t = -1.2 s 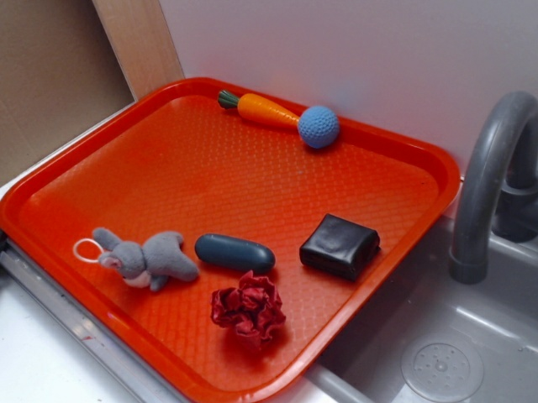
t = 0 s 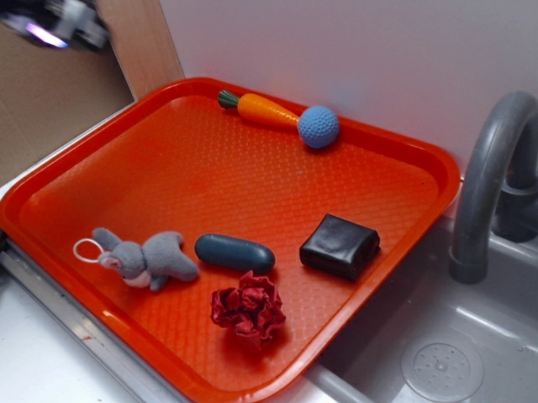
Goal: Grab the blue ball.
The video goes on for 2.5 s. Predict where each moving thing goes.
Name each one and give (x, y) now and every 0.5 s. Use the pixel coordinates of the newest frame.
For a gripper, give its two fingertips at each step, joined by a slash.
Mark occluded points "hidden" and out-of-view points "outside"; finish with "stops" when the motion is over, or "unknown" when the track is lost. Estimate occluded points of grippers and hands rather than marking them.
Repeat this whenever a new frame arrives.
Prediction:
blue dimpled ball: (319, 127) (319, 127) (320, 128) (319, 129) (274, 121) (231, 113)
orange toy carrot: (261, 110) (261, 110) (256, 109) (247, 106) stops
robot's right gripper: (63, 46)/(100, 50) (232, 95)/(262, 100) (299, 119)/(327, 125) (318, 137)/(344, 147) (297, 137)/(320, 147) (207, 107)/(231, 113)

